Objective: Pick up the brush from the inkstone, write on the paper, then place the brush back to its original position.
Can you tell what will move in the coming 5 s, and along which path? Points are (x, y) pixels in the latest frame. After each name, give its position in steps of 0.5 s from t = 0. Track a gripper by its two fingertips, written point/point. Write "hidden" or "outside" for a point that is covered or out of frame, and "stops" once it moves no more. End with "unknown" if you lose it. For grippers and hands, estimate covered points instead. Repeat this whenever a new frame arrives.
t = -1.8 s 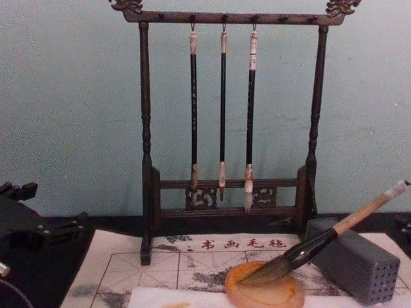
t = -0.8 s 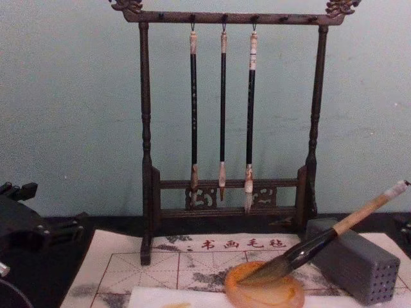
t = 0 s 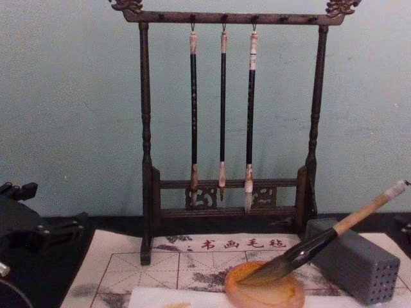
right gripper: (397, 223)/(410, 257) (397, 223)/(410, 257) (397, 223)/(410, 257) (397, 223)/(410, 257) (387, 213)/(410, 250) (372, 200)/(410, 241) (357, 193)/(401, 236) (343, 189)/(389, 233) (340, 189)/(386, 233) (336, 188)/(383, 232) (338, 192)/(374, 225)

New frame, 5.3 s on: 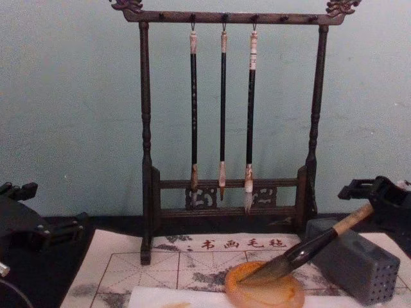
large calligraphy brush with wooden handle: (319, 239) (319, 237) (319, 237) (324, 231) (332, 220) (338, 210) (349, 200) (361, 189) (384, 196) (399, 223) (395, 232)
right gripper: (340, 195)/(367, 219) (346, 201)/(358, 209) (347, 201)/(356, 208) (350, 192)/(361, 200) (353, 177)/(366, 187) (356, 164)/(368, 173) (365, 151)/(376, 159) (375, 134)/(385, 141) (395, 134)/(404, 140) (404, 159)/(410, 164) (395, 172)/(406, 177)

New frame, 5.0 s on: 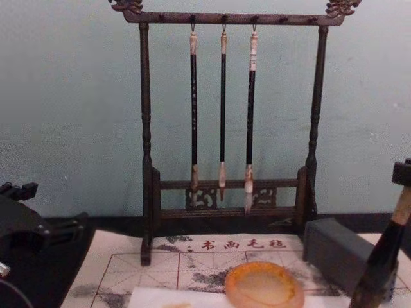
large calligraphy brush with wooden handle: (394, 232) (395, 237) (395, 244) (404, 250) (410, 254) (410, 263) (410, 266) (410, 264) (410, 251) (402, 214) (392, 188)
right gripper: (394, 173)/(405, 178) (394, 179)/(405, 184) (395, 186)/(406, 190) (401, 193)/(410, 198) outside outside outside outside outside outside outside

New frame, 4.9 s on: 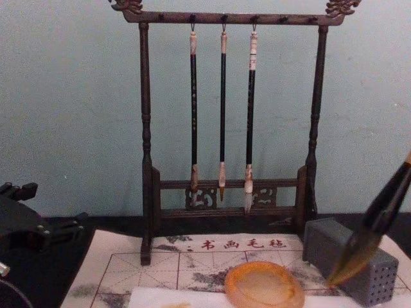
large calligraphy brush with wooden handle: (396, 185) (375, 197) (354, 208) (333, 219) (329, 226) (324, 231) (321, 235) stops
right gripper: outside outside outside (362, 176)/(373, 186) (358, 184)/(369, 193) (353, 192)/(364, 200) (350, 198)/(360, 205) (349, 201)/(359, 208) (347, 200)/(362, 213) (342, 192)/(374, 226) (338, 186)/(382, 235)

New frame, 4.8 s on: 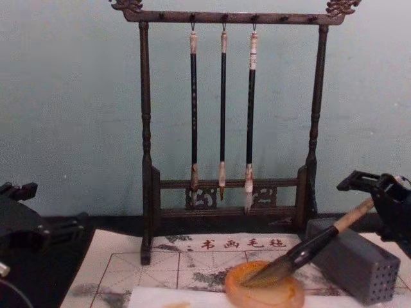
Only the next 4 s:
right gripper: (338, 187)/(381, 234) (338, 186)/(383, 236) (360, 196)/(402, 245) (365, 213)/(410, 261) (356, 233)/(406, 283) (354, 247)/(401, 302) stops

